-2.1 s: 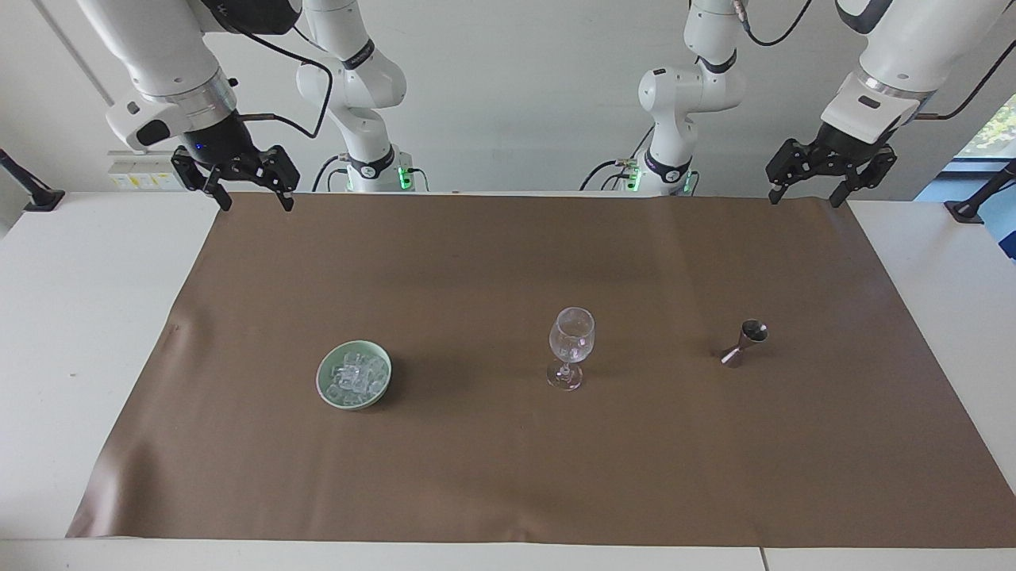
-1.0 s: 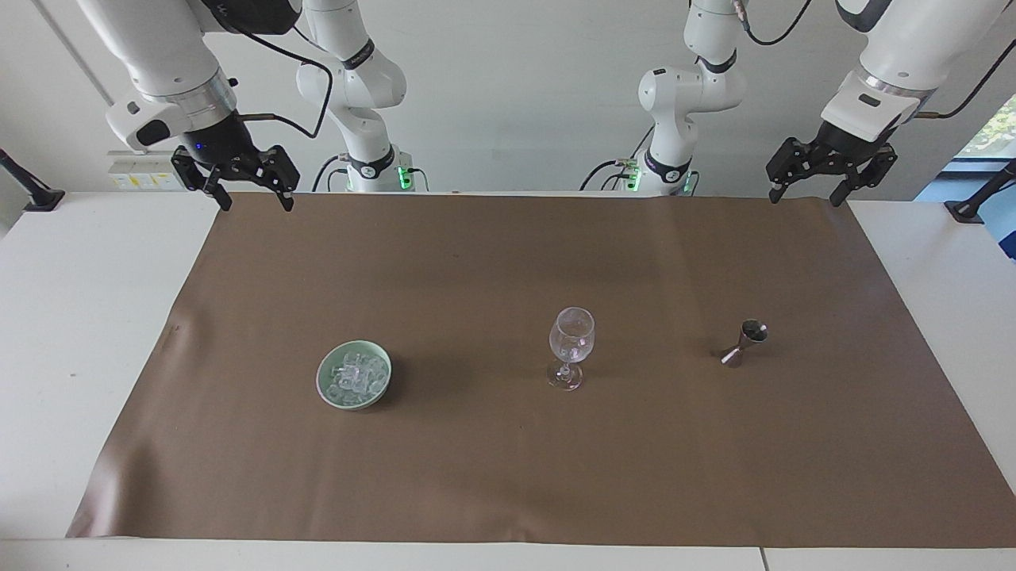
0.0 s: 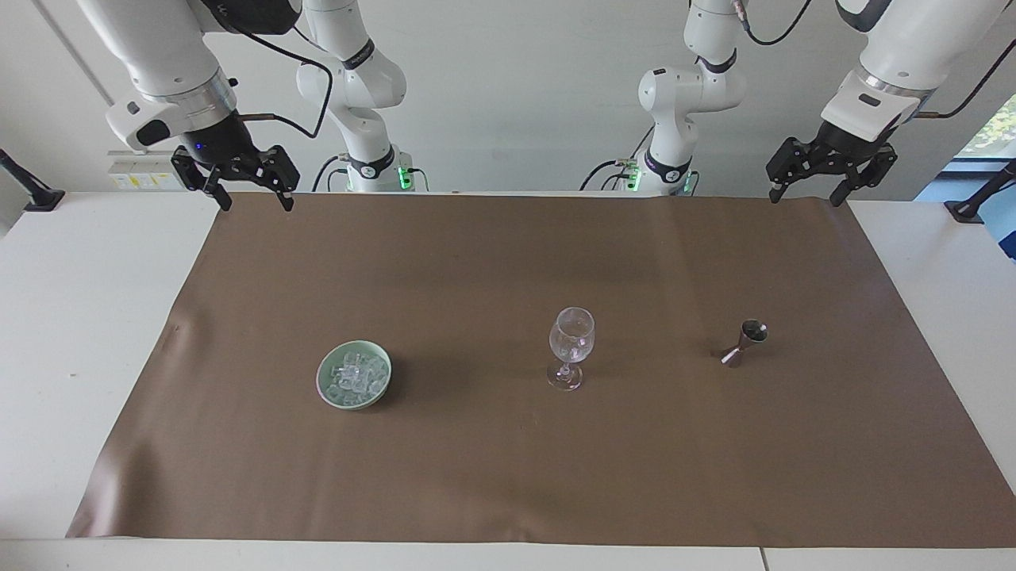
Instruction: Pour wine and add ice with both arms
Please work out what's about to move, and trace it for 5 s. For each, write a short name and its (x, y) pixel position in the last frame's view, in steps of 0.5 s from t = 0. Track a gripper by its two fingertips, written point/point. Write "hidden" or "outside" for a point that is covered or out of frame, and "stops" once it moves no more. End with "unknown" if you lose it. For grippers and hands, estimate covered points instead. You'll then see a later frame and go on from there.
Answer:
robot's left gripper: (777, 199)/(833, 201) (777, 199)/(834, 201) (783, 203)/(840, 205) (798, 226)/(850, 224) (795, 236)/(837, 226) (797, 246)/(825, 225) (812, 249)/(826, 224) (825, 249)/(830, 223) (835, 246)/(836, 219) (839, 235)/(834, 205) (836, 238)/(825, 205)

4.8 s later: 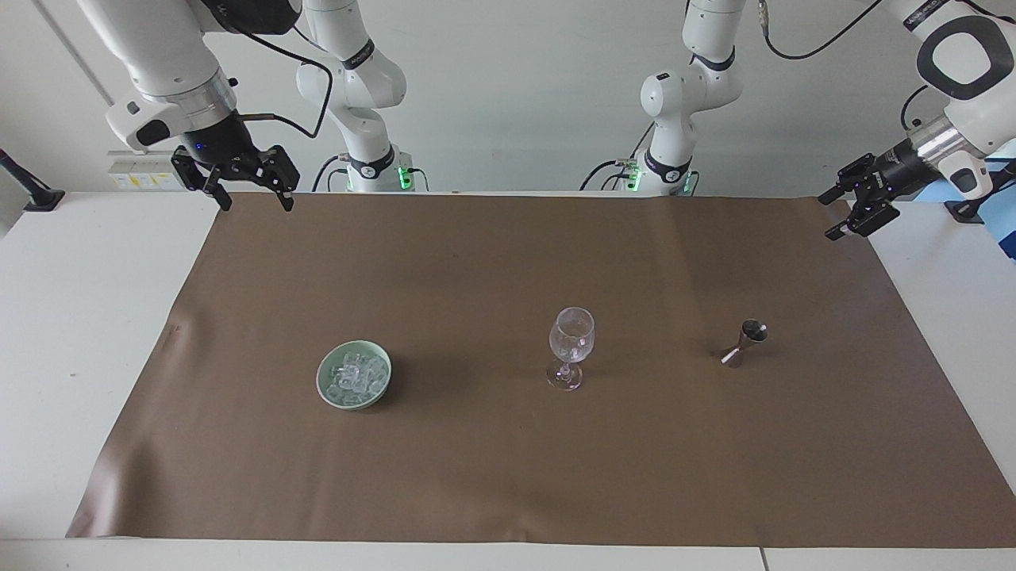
robot's left gripper: (831, 236)/(824, 203) (841, 245)/(824, 212) (863, 250)/(834, 218) (847, 266)/(815, 233) (816, 280)/(788, 247) (800, 298)/(770, 266) (802, 316)/(765, 286) (798, 327)/(760, 299) (787, 338)/(749, 310) (770, 346)/(733, 318) (763, 354)/(725, 326)

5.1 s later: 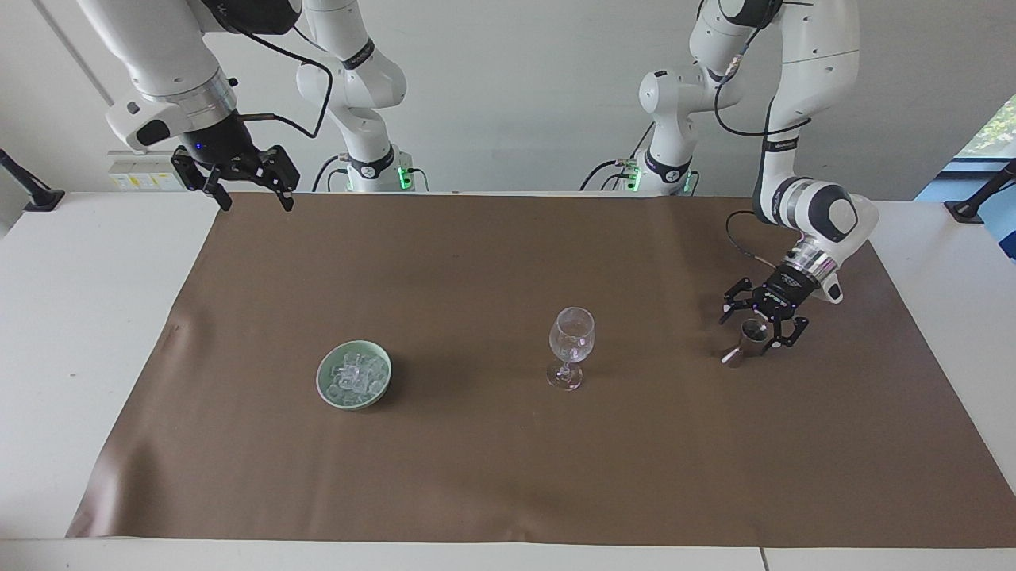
metal jigger: (745, 343) (745, 343) (745, 343) (745, 343) (742, 341) (740, 339) (740, 338) (730, 339) (713, 341) stops
robot's left gripper: (762, 354)/(724, 326) (760, 358)/(721, 330) (759, 359)/(722, 333) (751, 360)/(722, 340) (744, 358)/(726, 345) (742, 356)/(729, 348) (740, 355)/(731, 349) (739, 356)/(730, 349) (708, 358)/(700, 351) stops

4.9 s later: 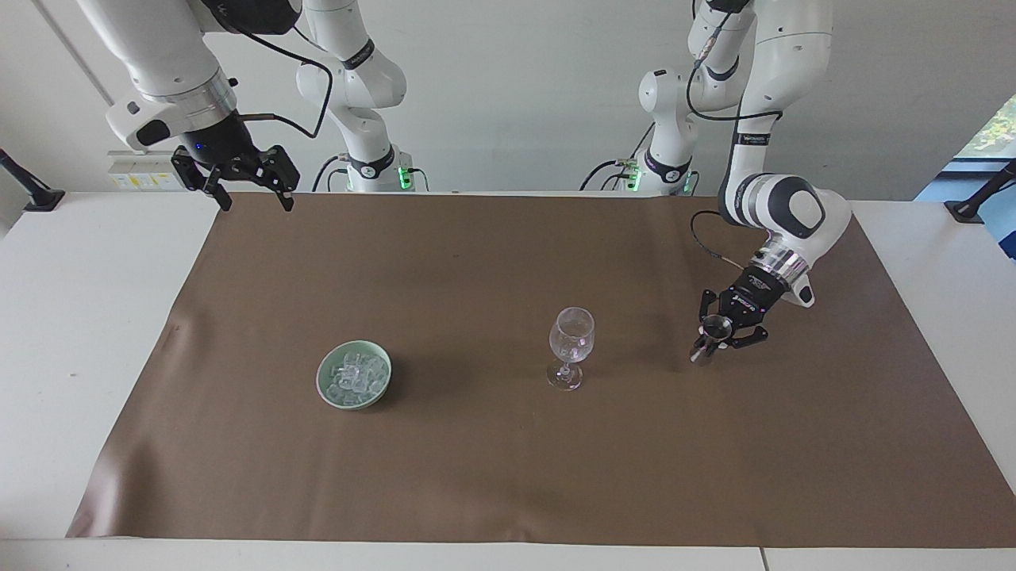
metal jigger: (710, 338) (707, 330) (697, 322) (681, 305) (664, 290) (644, 286) (638, 288) (631, 294) (625, 295) (620, 296) (620, 306)
robot's left gripper: (709, 356)/(699, 349) (705, 348)/(696, 341) (696, 341)/(687, 333) (681, 323)/(672, 315) (662, 309)/(654, 301) (643, 304)/(636, 295) (637, 307)/(630, 299) (631, 313)/(623, 305) (624, 313)/(617, 305) (620, 315)/(613, 307) (623, 326)/(616, 318)

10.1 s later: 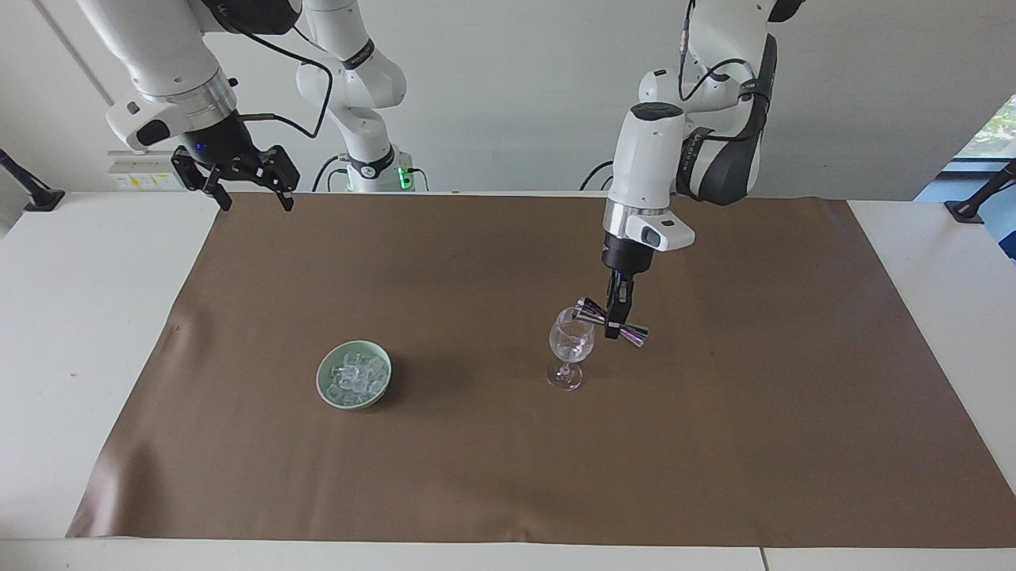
robot's right gripper: (230, 207)/(288, 207) (230, 207)/(288, 207) (230, 207)/(288, 207) (230, 207)/(288, 207) (230, 207)/(288, 207) (230, 207)/(288, 207) (230, 207)/(288, 207) (231, 207)/(289, 207) (234, 207)/(292, 207) (234, 207)/(292, 207) (251, 235)/(307, 234)

